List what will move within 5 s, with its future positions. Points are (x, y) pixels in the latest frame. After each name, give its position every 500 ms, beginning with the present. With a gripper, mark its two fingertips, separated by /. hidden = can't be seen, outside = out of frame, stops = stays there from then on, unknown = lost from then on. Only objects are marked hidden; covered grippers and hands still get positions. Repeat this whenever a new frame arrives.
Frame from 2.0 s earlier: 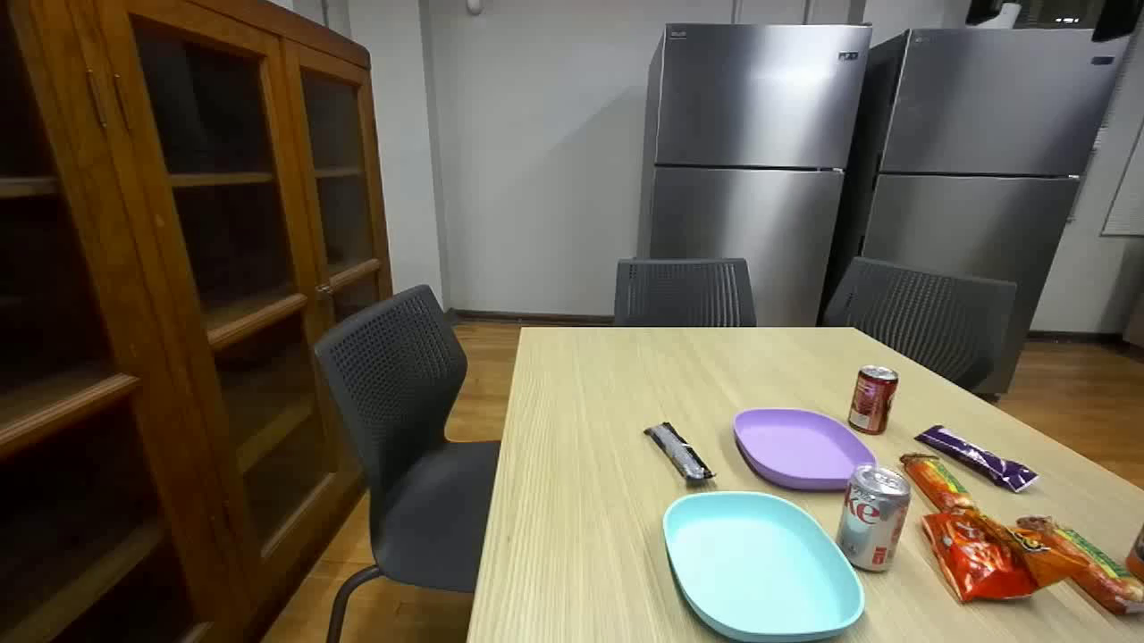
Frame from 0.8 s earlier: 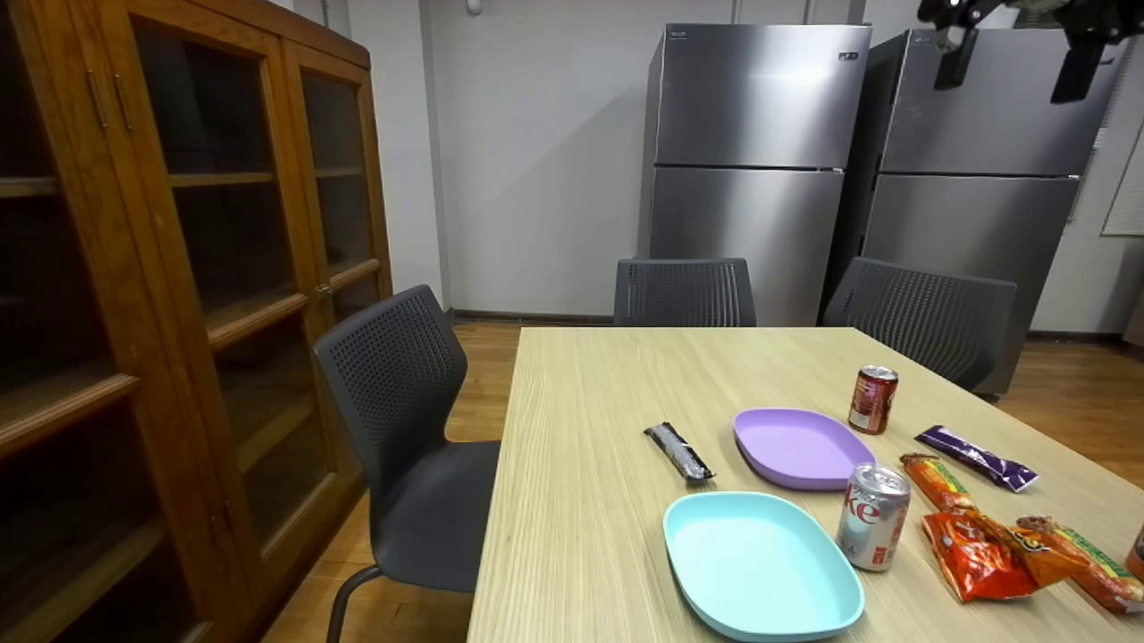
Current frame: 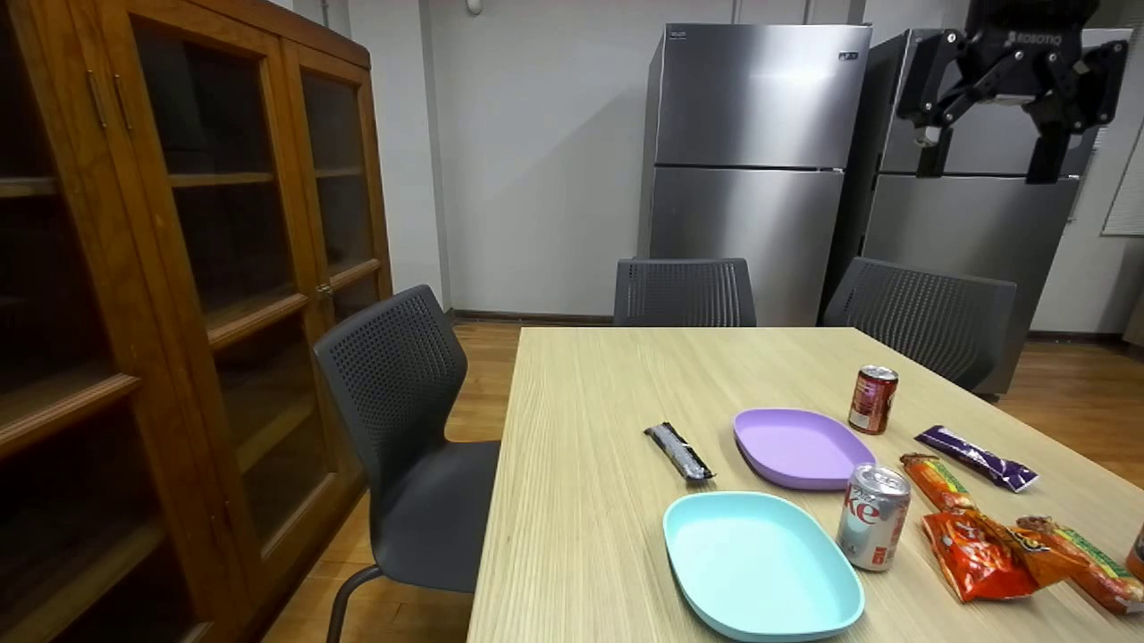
gripper: (1034, 184)/(935, 179) (1014, 229)/(920, 225) (998, 275)/(906, 271) (982, 306)/(891, 302) (978, 339)/(885, 334) (976, 382)/(882, 377) (964, 419)/(873, 414) (951, 457)/(860, 449) (937, 489)/(847, 479) (924, 498)/(836, 489) (898, 499)/(840, 494)

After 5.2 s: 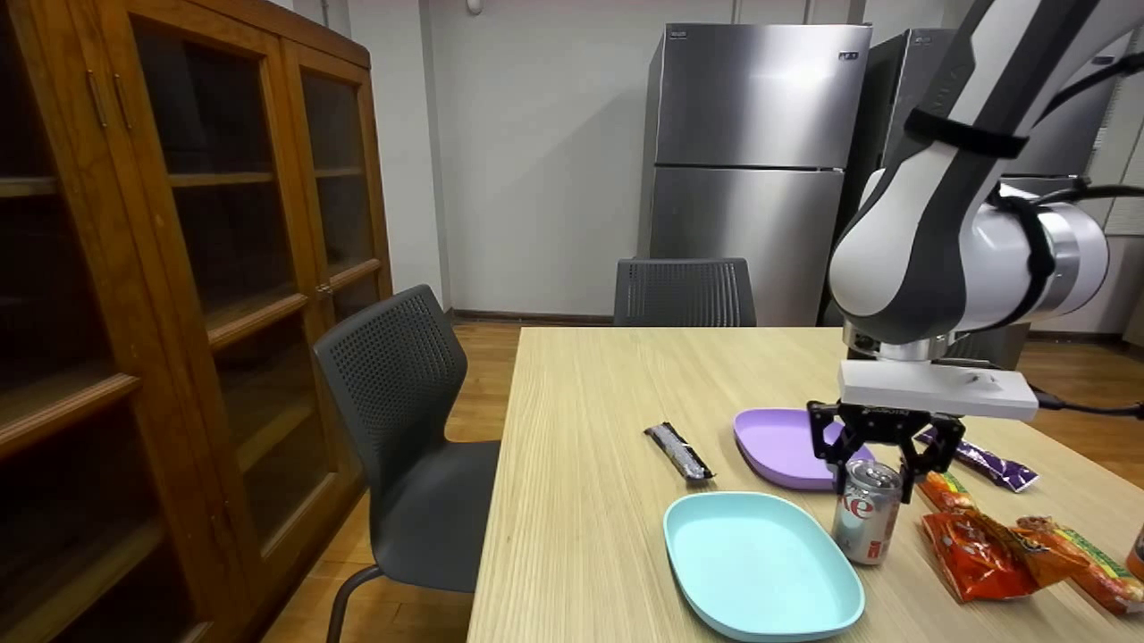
silver Diet Coke can: (867, 513) (861, 484) (846, 430) (816, 401) (794, 398) (777, 403) (775, 406) stops
gripper: (898, 497)/(841, 491) (893, 471)/(836, 465) (877, 418)/(824, 411) (846, 387)/(798, 378) (818, 388)/(774, 379) (800, 395)/(759, 387) (792, 396)/(752, 389) (800, 376)/(741, 365) (816, 330)/(757, 318) (839, 314)/(780, 301) (840, 318)/(780, 304)

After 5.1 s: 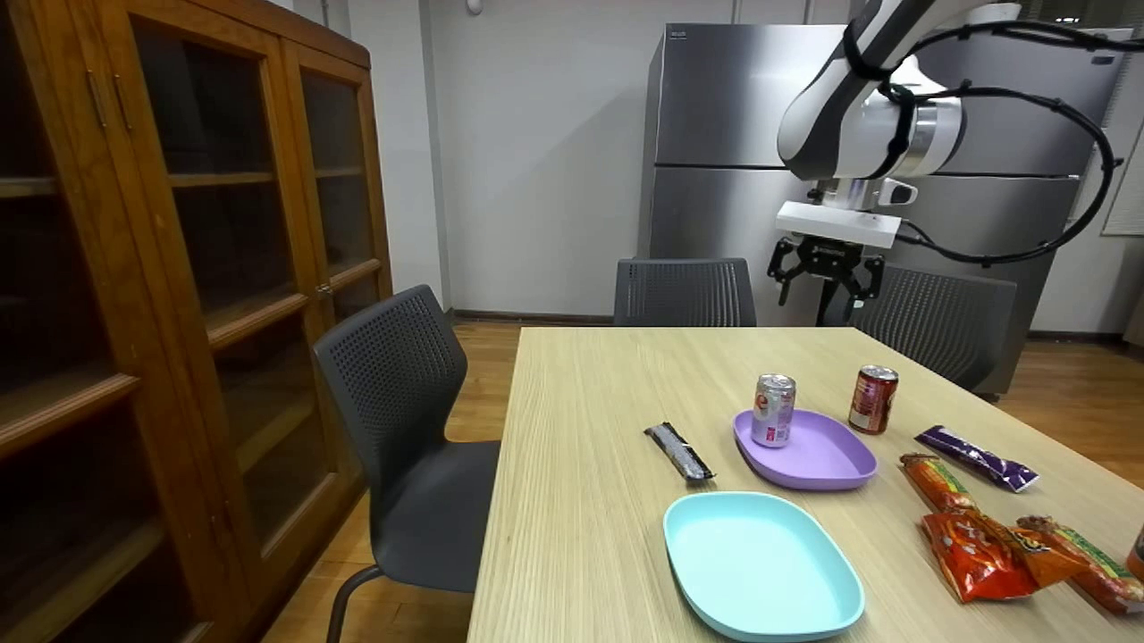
dark red soda can: (872, 398) (872, 398) (872, 398) (872, 398) (872, 398) (872, 398) (867, 398) (866, 391) (856, 374) (838, 372) (832, 382)
gripper: (845, 319)/(785, 306) (873, 324)/(812, 312) (889, 337)/(828, 326) (906, 361)/(845, 350) (909, 377)/(849, 366) (905, 385)/(847, 374) (894, 388)/(855, 381) (893, 383)/(854, 376) (884, 366)/(846, 358) (866, 362)/(827, 354) (859, 372)/(819, 364)

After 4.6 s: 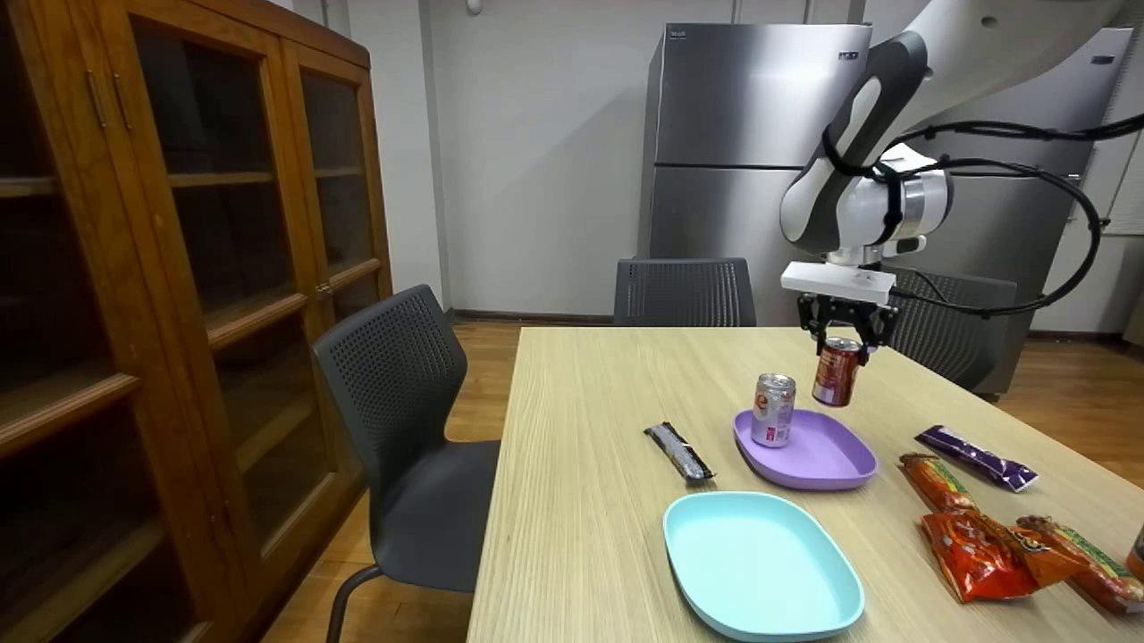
dark red soda can: (835, 372) (831, 385) (834, 398) (831, 406) (828, 412) stops
gripper: (863, 363)/(824, 355) (860, 375)/(819, 367) (861, 388)/(819, 380) (857, 396)/(815, 388) (854, 401)/(813, 394) (862, 395)/(802, 384) (863, 378)/(802, 367) (890, 349)/(829, 337) (944, 340)/(876, 329) (991, 346)/(918, 336) (986, 347)/(914, 337)

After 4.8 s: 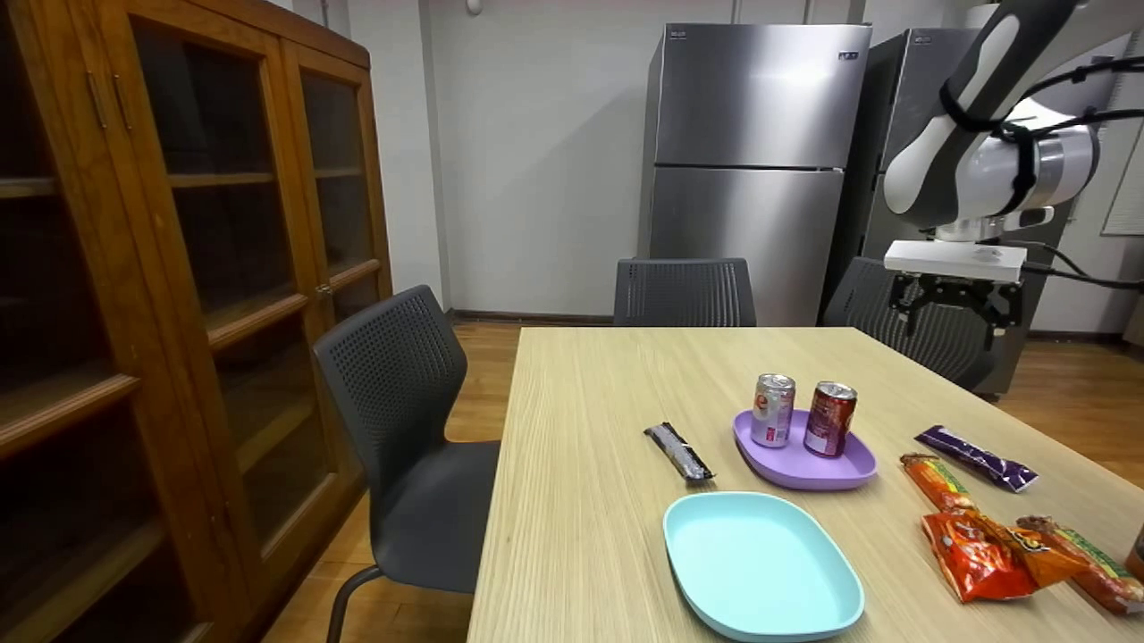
gripper: (986, 347)/(914, 336) (990, 351)/(917, 341) (1020, 369)/(941, 357) (1065, 379)/(977, 364) (1135, 383)/(1033, 368) outside/(1080, 377) outside/(1106, 396) outside/(1105, 397) outside/(1118, 406) outside outside

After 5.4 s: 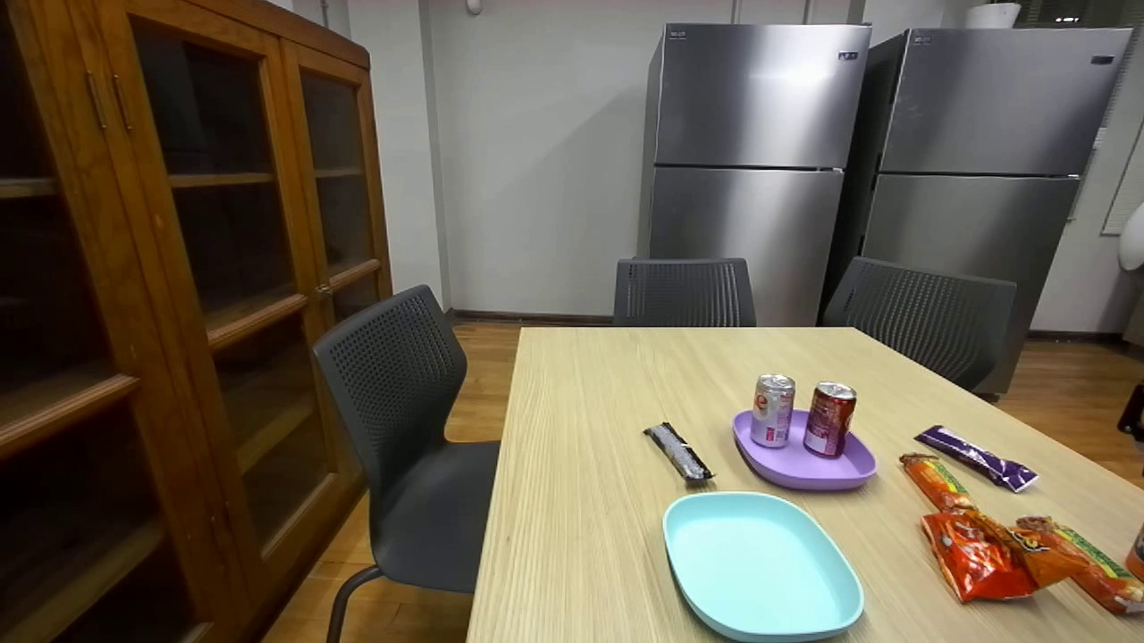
orange Fanta can: (1142, 550) (1142, 550) (1142, 553) (1137, 536) (1125, 507) (1114, 478) (1068, 460) (1004, 452) (942, 445) (890, 438) (853, 434)
gripper: outside outside/(1142, 494) outside outside outside outside/(1109, 448) (1122, 447)/(1054, 436) (1046, 436)/(988, 430) (976, 428)/(925, 425) (916, 420)/(872, 420) (870, 414)/(832, 417)

